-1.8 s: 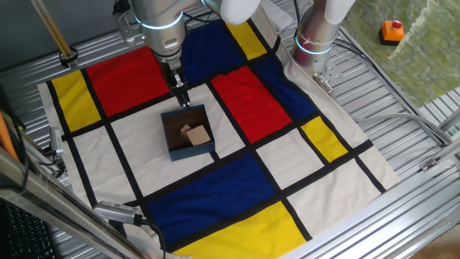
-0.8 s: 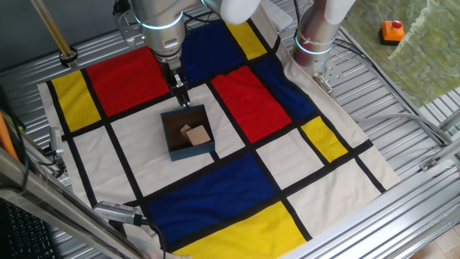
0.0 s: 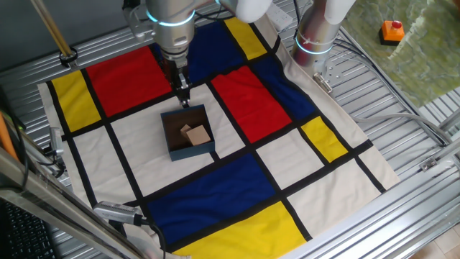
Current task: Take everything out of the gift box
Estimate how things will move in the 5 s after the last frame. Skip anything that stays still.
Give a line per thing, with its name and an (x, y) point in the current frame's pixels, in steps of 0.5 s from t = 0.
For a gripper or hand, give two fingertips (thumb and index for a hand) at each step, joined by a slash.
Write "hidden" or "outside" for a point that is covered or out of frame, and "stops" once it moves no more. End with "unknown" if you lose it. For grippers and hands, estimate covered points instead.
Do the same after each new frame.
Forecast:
orange emergency stop button: (392, 33) (389, 34) (386, 35) (385, 36) (384, 37) stops
human hand: outside outside (434, 10)/(422, 7) (420, 12)/(408, 12) (395, 27)/(379, 27) outside outside outside (436, 33)/(432, 40) outside outside
gripper: (183, 102)/(174, 85) (179, 99)/(175, 92) (177, 95)/(177, 95) (178, 95)/(178, 95) (178, 95)/(178, 95) (178, 104)/(178, 104) (179, 104)/(179, 104) (179, 104)/(179, 104) (178, 105)/(178, 105) (182, 106)/(182, 106) (195, 108)/(195, 108)

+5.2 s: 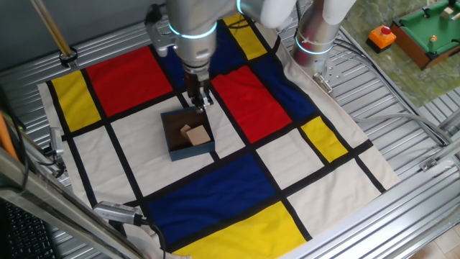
human hand: outside outside outside (437, 8)/(430, 9) (432, 24)/(424, 22) (428, 39)/(419, 36) (434, 37)/(425, 37) (443, 31)/(434, 35) (446, 24)/(438, 27) (450, 17)/(442, 19) outside
gripper: (199, 109)/(199, 109) (202, 119)/(202, 119) (204, 119)/(204, 119) (205, 128)/(203, 123) (207, 127)/(205, 122) (208, 130)/(205, 125) (209, 131)/(205, 123) (210, 132)/(205, 123) (209, 134)/(204, 124) stops

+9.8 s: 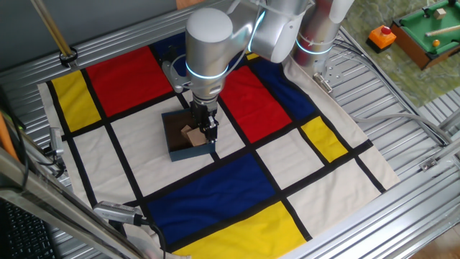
large wooden cube: (199, 137) (199, 137) (199, 138) (199, 138) (199, 138) (199, 138) (199, 138) (198, 137) (200, 131) (202, 128) (205, 138)
gripper: (208, 140)/(197, 123) (207, 139)/(198, 125) (208, 140)/(197, 123) (208, 141)/(197, 123) (209, 141)/(198, 123) (207, 141)/(199, 127) (206, 140)/(199, 126) (206, 140)/(199, 127) (208, 132)/(200, 119) (212, 126)/(203, 112) (213, 139)/(206, 124)

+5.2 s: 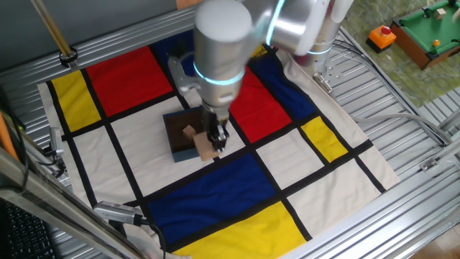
large wooden cube: (207, 145) (213, 157) (212, 160) (211, 165) stops
gripper: (216, 150)/(210, 133) (222, 160)/(216, 143) (219, 163)/(213, 147) (218, 168)/(212, 152) (217, 170)/(211, 154) (217, 170)/(210, 154) (219, 173)/(208, 150) (217, 166)/(203, 141) (208, 139)/(194, 119) (205, 127)/(193, 112) (202, 129)/(191, 115)

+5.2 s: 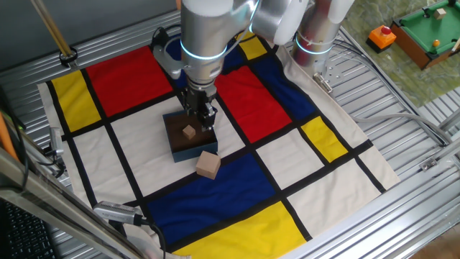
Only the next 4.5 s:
gripper: (203, 128)/(192, 115) (203, 127)/(192, 115) (199, 130)/(187, 118) (200, 129)/(187, 118) (200, 131)/(186, 121) (194, 132)/(180, 123) (192, 135)/(178, 126) (192, 132)/(178, 123) stops

